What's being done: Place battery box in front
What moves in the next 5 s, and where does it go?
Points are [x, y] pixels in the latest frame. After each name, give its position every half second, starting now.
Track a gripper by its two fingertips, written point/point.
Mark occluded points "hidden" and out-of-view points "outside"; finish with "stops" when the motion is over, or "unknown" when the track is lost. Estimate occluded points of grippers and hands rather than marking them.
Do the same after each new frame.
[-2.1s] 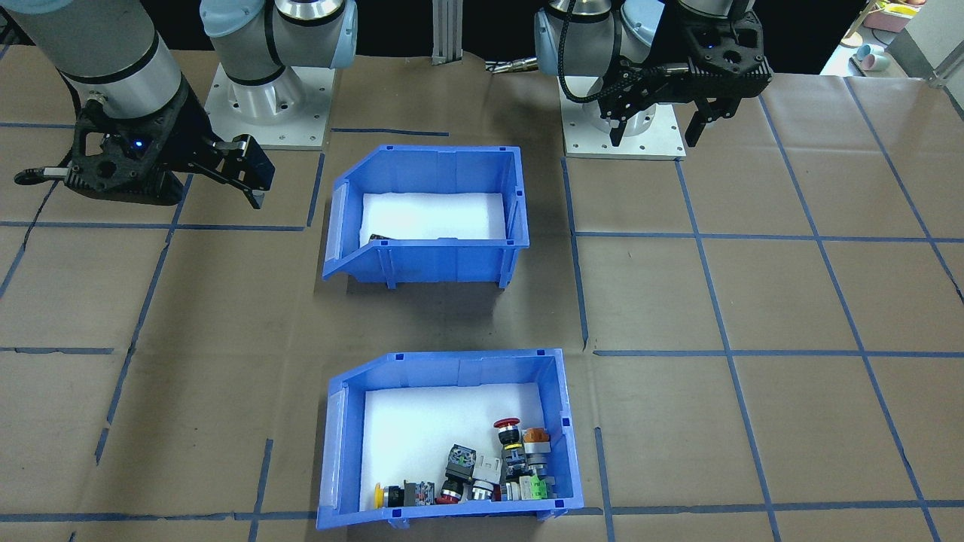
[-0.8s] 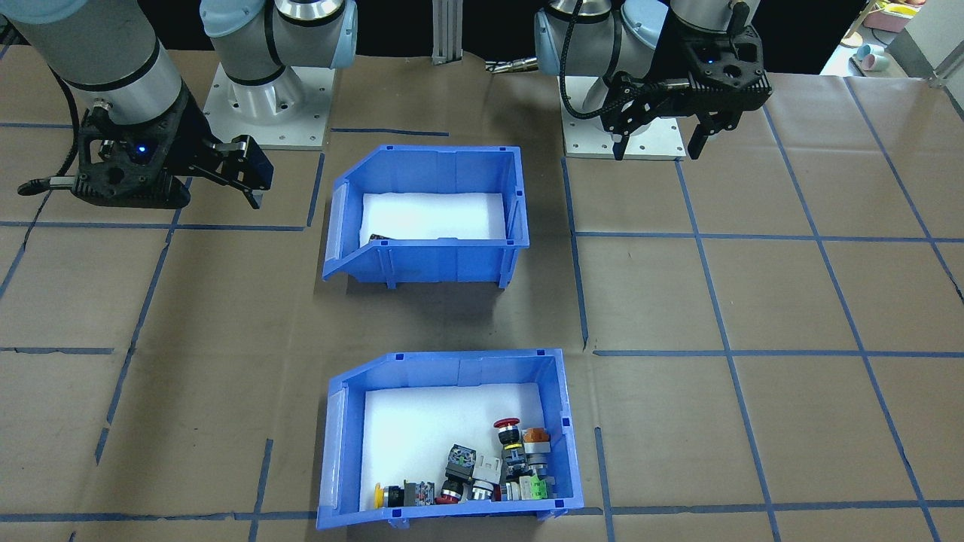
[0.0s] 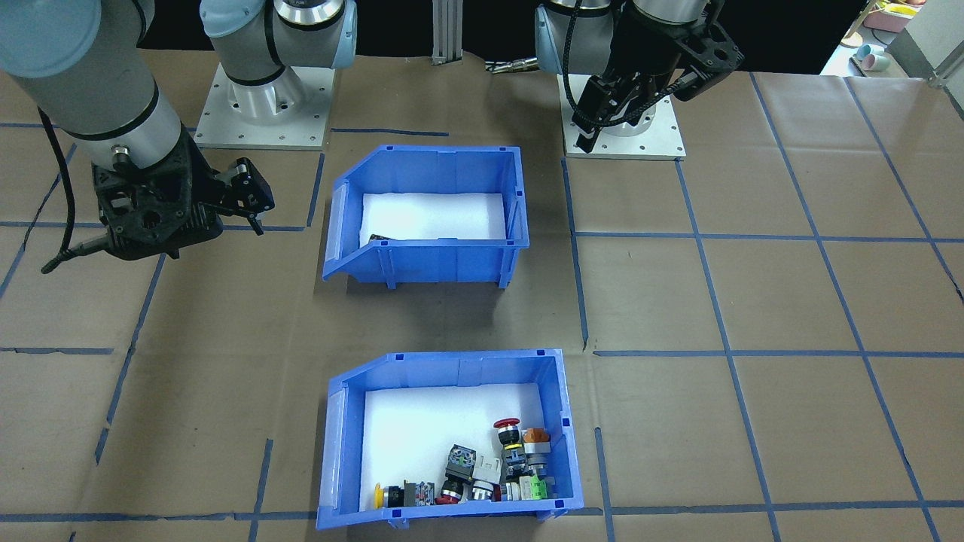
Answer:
blue bin with black batteries: [428, 215] [428, 215] [428, 215] [428, 215] [428, 215] [428, 215] [428, 215] [426, 214] [418, 210] [431, 243] [446, 282]
blue bin with coloured push buttons: [449, 437] [449, 437] [449, 437] [449, 437] [449, 437] [449, 437] [449, 437] [439, 441] [404, 452] [309, 436] [205, 417]
left gripper: [259, 233]/[175, 256] [317, 287]/[261, 307] [374, 340]/[347, 358] [432, 383]/[427, 399] [486, 388]/[483, 403] [500, 398]/[498, 414] [493, 395]/[492, 406] [479, 391]/[477, 400] [446, 391]/[444, 400] [330, 374]/[328, 383] [203, 353]/[200, 362]
right gripper: [583, 151]/[639, 126] [552, 148]/[591, 129] [521, 145]/[543, 131] [491, 142]/[499, 131] [466, 137]/[469, 125] [453, 160]/[454, 147] [449, 165]/[450, 155] [447, 168]/[447, 161] [446, 166]/[447, 158] [458, 197]/[459, 189] [471, 232]/[473, 224]

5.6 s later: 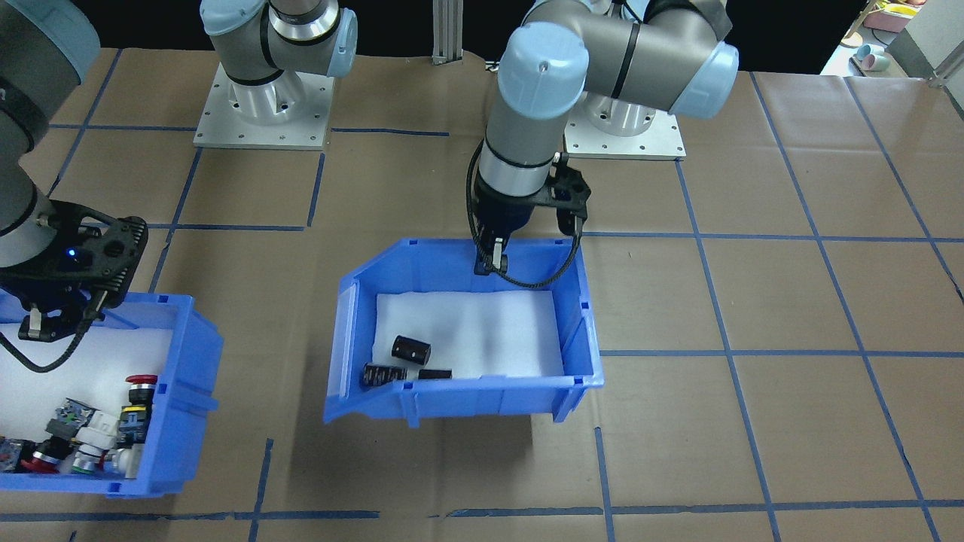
blue bin with black batteries: [465, 330] [433, 409] [414, 463] [423, 459] stops
blue bin with coloured push buttons: [78, 393] [82, 346] [88, 311] [98, 303] [114, 289] [180, 269] [258, 249] [322, 234] [347, 238] [372, 242] [393, 245]
left gripper: [48, 328]/[44, 337] [48, 282]/[44, 290] [53, 248]/[49, 255] [69, 241]/[65, 249] [87, 226]/[82, 234] [170, 207]/[166, 214] [270, 186]/[268, 194] [350, 174]/[348, 181] [373, 182]/[371, 189] [396, 189]/[394, 197] [414, 195]/[412, 204]
right gripper: [488, 275]/[490, 267] [458, 360]/[459, 351] [444, 412]/[446, 402] [468, 397]/[471, 383] [525, 294]/[537, 281] [557, 218]/[591, 214] [582, 151]/[640, 158] [600, 104]/[676, 119] [600, 110]/[677, 126] [600, 117]/[677, 132] [600, 122]/[678, 137]

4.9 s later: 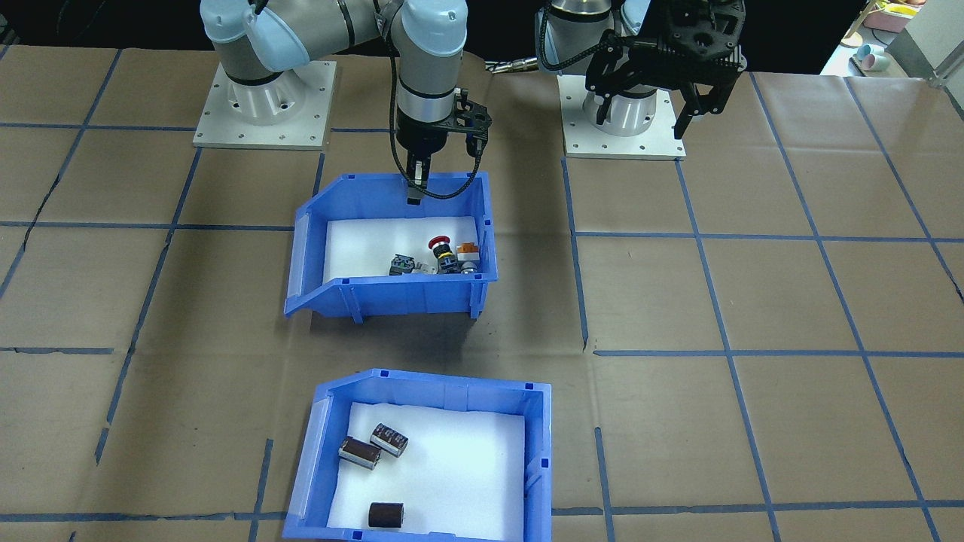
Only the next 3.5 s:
left gripper: [414, 196]/[413, 203] [413, 194]/[411, 206] [371, 196]/[345, 212] [323, 197]/[270, 218] [278, 199]/[200, 224] [272, 198]/[192, 214] [265, 198]/[184, 204] [259, 197]/[176, 194]

